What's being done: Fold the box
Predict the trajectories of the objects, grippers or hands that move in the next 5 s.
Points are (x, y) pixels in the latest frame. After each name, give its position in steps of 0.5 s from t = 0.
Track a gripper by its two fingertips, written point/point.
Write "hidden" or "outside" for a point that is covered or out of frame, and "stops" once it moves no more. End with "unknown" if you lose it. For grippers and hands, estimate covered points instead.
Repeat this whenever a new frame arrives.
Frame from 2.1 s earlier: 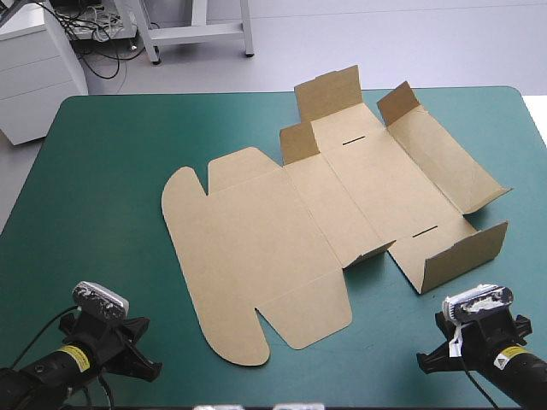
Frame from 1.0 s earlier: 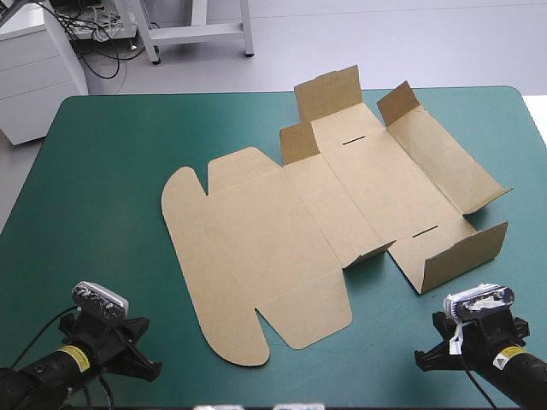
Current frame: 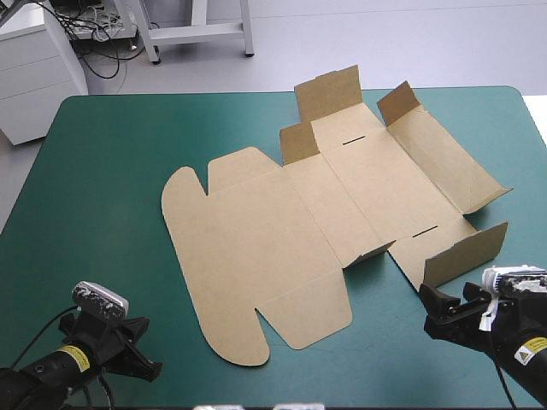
brown cardboard box: (329, 215) (329, 215) (329, 215) (329, 215) (329, 215) (327, 214) (316, 210) (310, 220) (326, 219) (339, 226) (344, 234)
right gripper: (420, 289)/(423, 284) (398, 267)/(403, 261) (377, 241)/(382, 234) (362, 240)/(381, 260) (361, 236)/(378, 260) (361, 238)/(373, 258) (368, 248)/(371, 252) (380, 237)/(382, 239) (395, 213)/(397, 213) (400, 190)/(402, 190) (384, 178)/(386, 176)

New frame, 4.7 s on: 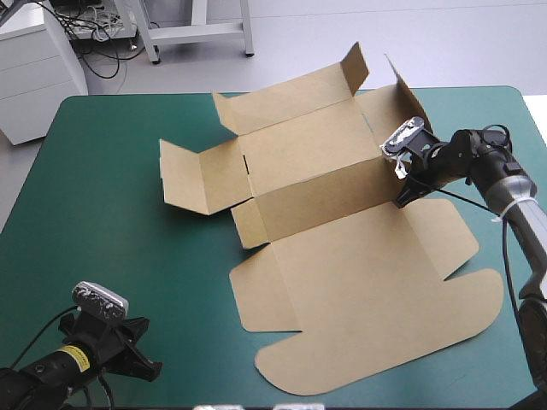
brown cardboard box: (344, 229) (345, 238) (344, 246) (340, 251) (341, 256) (345, 260) (349, 264) stops
left gripper: (147, 321)/(144, 319) (147, 321)/(144, 319) (147, 321)/(144, 319) (147, 321)/(144, 319) (147, 321)/(144, 319) (147, 321)/(144, 319) (147, 321)/(144, 319) (147, 321)/(144, 319) (144, 320)/(141, 317) (137, 306)/(135, 303) (137, 270)/(135, 265)
right gripper: (402, 182)/(403, 181) (373, 176)/(375, 174) (350, 171)/(351, 168) (347, 173)/(349, 169) (356, 174)/(360, 168) (373, 174)/(380, 165) (398, 187)/(406, 177) (444, 243)/(449, 239) (461, 291)/(465, 287) (465, 310)/(468, 307) (465, 310)/(468, 307)

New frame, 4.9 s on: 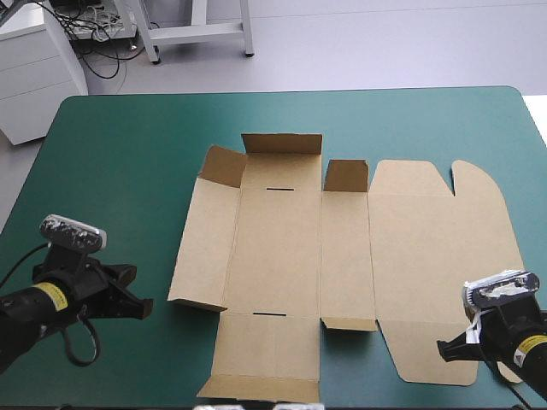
brown cardboard box: (349, 264) (349, 264) (349, 264) (349, 264) (349, 264) (349, 264) (349, 264) (350, 264) (347, 257) (338, 241) (321, 241)
left gripper: (135, 271)/(133, 266) (150, 262)/(146, 257) (164, 253)/(160, 247) (170, 245)/(158, 245) (174, 246)/(155, 254) (193, 257)/(172, 268) (211, 257)/(190, 270) (213, 261)/(203, 267) (207, 251)/(204, 253) (212, 206)/(209, 208) (230, 168)/(228, 170)

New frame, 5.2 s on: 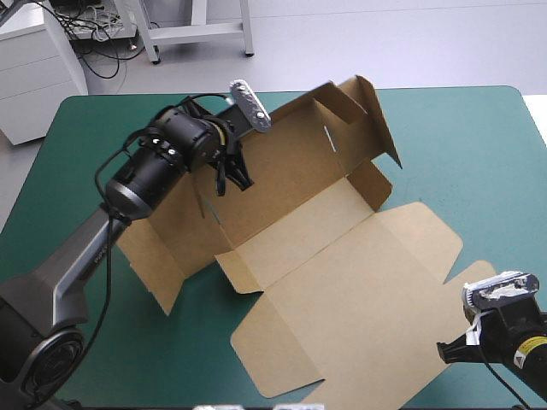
brown cardboard box: (314, 243) (328, 251) (323, 265) (315, 276) (316, 280) (313, 285) stops
left gripper: (237, 158)/(235, 161) (282, 146)/(282, 150) (281, 159)/(281, 164) (280, 170)/(280, 174) (281, 180)/(281, 184) (281, 187)/(281, 191) (281, 187)/(281, 191) (281, 185)/(281, 189) (278, 182)/(278, 186) stops
right gripper: (464, 311)/(468, 307) (470, 297)/(474, 294) (473, 296)/(477, 292) (473, 296)/(477, 293) (473, 296)/(477, 293) (473, 296)/(477, 293) (491, 258)/(494, 254) (470, 188)/(473, 184) (436, 147)/(439, 143) (422, 149)/(425, 146) (416, 163)/(419, 159)

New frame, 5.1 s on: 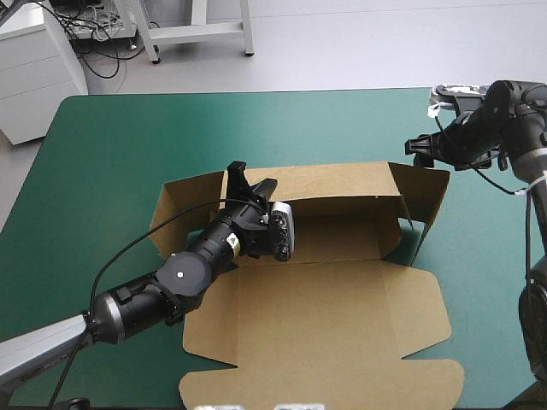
brown cardboard box: (310, 284) (310, 285) (309, 285) (309, 285) (308, 285) (308, 285) (309, 284) (309, 283) (311, 284) (314, 287) (322, 288)
left gripper: (276, 180)/(276, 184) (276, 180)/(276, 184) (276, 180)/(276, 184) (276, 180)/(276, 184) (276, 180)/(276, 184) (277, 182)/(277, 187) (279, 184)/(279, 188) (279, 183)/(279, 187) (283, 183)/(283, 197) (290, 186)/(289, 213) (297, 196)/(299, 213)
right gripper: (415, 167)/(417, 163) (409, 187)/(411, 182) (405, 212)/(406, 207) (397, 225)/(398, 221) (383, 226)/(384, 222) (372, 227)/(375, 222) (368, 225)/(376, 215) (369, 219)/(381, 206) (373, 213)/(382, 203) (377, 208)/(382, 203) (379, 207)/(383, 203)

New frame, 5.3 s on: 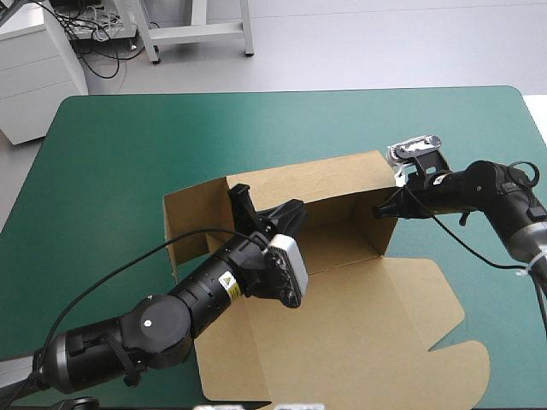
brown cardboard box: (327, 289) (327, 289) (335, 288) (342, 285) (341, 273) (334, 262) (329, 254) (328, 252) (328, 251) (335, 255) (343, 260)
left gripper: (302, 202)/(305, 214) (237, 175)/(240, 180) (142, 164)/(144, 168) (93, 178)/(94, 182) (85, 186)/(86, 191) (94, 184)/(95, 188) (107, 188)/(108, 192) (104, 186)/(104, 190) stops
right gripper: (380, 206)/(385, 202) (380, 206)/(385, 202) (387, 205)/(391, 201) (392, 200)/(396, 196) (387, 180)/(391, 176) (383, 179)/(388, 176) (379, 172)/(394, 169) (383, 168)/(397, 165) (381, 172)/(392, 168) (385, 175)/(394, 171) (391, 176)/(398, 173)

